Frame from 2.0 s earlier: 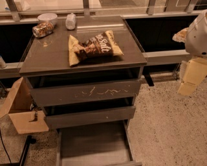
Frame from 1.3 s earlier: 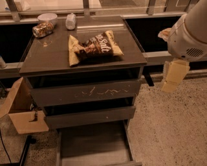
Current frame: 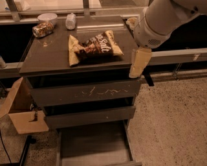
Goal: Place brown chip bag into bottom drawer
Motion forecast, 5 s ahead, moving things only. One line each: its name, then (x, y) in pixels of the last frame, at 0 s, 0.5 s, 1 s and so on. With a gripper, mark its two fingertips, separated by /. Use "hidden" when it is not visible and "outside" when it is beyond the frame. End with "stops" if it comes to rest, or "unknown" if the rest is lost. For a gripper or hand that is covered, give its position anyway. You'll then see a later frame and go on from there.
robot gripper: (133, 77)/(127, 22) (125, 76)/(116, 19) (116, 75)/(105, 17) (108, 74)/(95, 18) (99, 72)/(84, 19) (93, 71)/(79, 21) (96, 70)/(81, 23) (98, 70)/(83, 24) (98, 66)/(85, 25) (98, 63)/(85, 25) (98, 62)/(86, 26)

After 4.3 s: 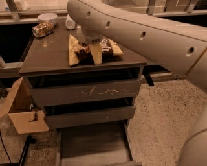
brown chip bag: (94, 48) (94, 48) (94, 48) (94, 48) (94, 48) (94, 48) (94, 49) (94, 49) (94, 49) (95, 46) (97, 43)
robot gripper: (98, 64)/(85, 25) (98, 62)/(86, 26) (98, 62)/(86, 27) (100, 62)/(87, 28) (101, 62)/(88, 28) (101, 63)/(88, 30) (100, 66)/(89, 32) (100, 67)/(91, 38) (100, 67)/(93, 44) (100, 60)/(95, 42) (101, 52)/(97, 40)

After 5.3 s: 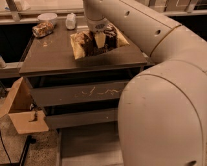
brown chip bag: (98, 41) (99, 38) (102, 37) (103, 42) (101, 44) (101, 48) (102, 58) (101, 76) (100, 82) (103, 89) (105, 95)
robot gripper: (101, 47)/(98, 39) (102, 44)/(101, 36) (104, 44)/(104, 36) (104, 50)/(105, 41) (103, 53)/(104, 43) (103, 56)/(104, 47) (103, 66)/(104, 57) (102, 84)/(104, 76) (102, 90)/(104, 82) (105, 96)/(107, 88) (107, 102)/(109, 95)

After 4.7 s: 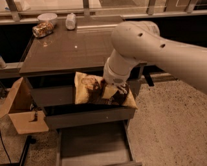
brown chip bag: (104, 91) (106, 97) (108, 106) (107, 108) (107, 113) (107, 120) (107, 126) (106, 130) (105, 134) (103, 138) (99, 141)
robot gripper: (105, 98)/(107, 90) (108, 104)/(109, 97) (109, 112)/(111, 106) (109, 115)/(110, 108) (109, 120)/(110, 113) (109, 125)/(110, 119) (109, 131)/(110, 125) (109, 135)/(109, 130) (108, 139)/(108, 133) (106, 142)/(106, 137) (102, 145)/(102, 140)

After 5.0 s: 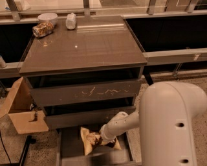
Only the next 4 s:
brown chip bag: (99, 141) (98, 143) (97, 147) (98, 148) (98, 150) (98, 152) (96, 153) (95, 154) (95, 155)
robot gripper: (102, 145)/(102, 140) (101, 147)/(100, 142) (100, 150)/(99, 146) (100, 151)/(100, 146) (101, 154)/(100, 149) (100, 155)/(100, 151) (99, 156)/(98, 151) (98, 157)/(97, 150) (98, 160)/(95, 144)

